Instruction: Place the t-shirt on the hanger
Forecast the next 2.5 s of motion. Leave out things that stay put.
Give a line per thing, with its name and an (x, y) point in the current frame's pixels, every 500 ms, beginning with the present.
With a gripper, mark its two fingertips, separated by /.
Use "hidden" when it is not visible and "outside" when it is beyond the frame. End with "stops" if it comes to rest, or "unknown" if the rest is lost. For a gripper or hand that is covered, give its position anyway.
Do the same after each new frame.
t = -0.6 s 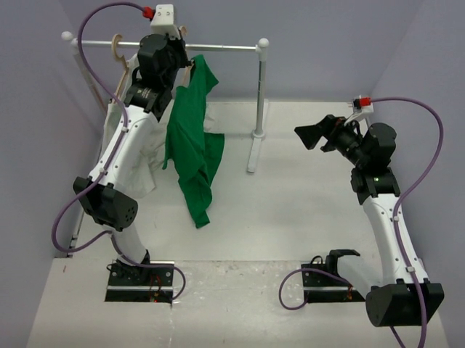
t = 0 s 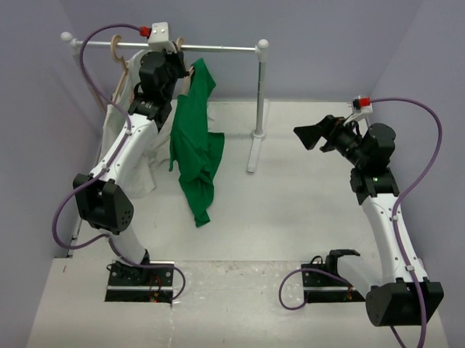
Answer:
robot's left gripper: (181, 53)/(181, 53) (160, 82)/(187, 78) (130, 133)/(158, 126) (109, 167)/(139, 159) (108, 177)/(138, 170) (105, 178)/(135, 171)
robot's right gripper: (296, 128)/(315, 126) (296, 130)/(315, 128) (302, 146)/(330, 146) (325, 163)/(355, 163) (322, 170)/(353, 169) (323, 169)/(353, 169)

